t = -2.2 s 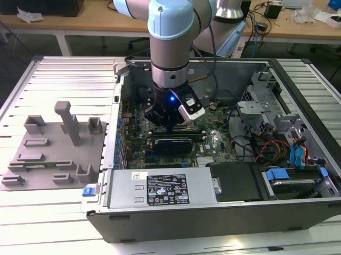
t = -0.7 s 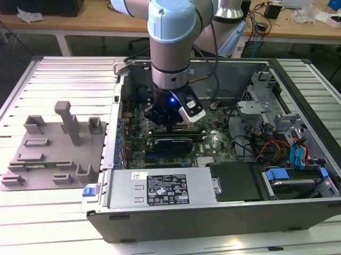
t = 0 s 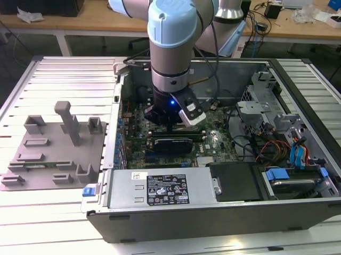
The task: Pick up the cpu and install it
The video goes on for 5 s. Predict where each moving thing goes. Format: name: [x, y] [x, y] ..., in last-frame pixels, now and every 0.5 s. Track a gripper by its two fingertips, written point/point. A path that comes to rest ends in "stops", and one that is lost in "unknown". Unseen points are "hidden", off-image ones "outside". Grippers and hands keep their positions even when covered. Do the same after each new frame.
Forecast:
gripper: [169, 131]/[169, 131] [169, 130]/[169, 130] [169, 130]/[169, 130] [168, 130]/[167, 130] [165, 129]/[165, 129] [165, 128]/[165, 128] [163, 128]/[163, 128] [163, 126]/[163, 126] [164, 124]/[164, 124] [165, 129]/[165, 129] [173, 130]/[173, 130]

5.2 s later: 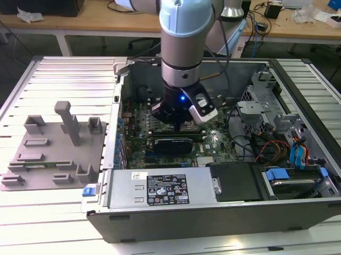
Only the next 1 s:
gripper: [176, 130]/[176, 130] [178, 128]/[178, 128] [177, 121]/[177, 121]

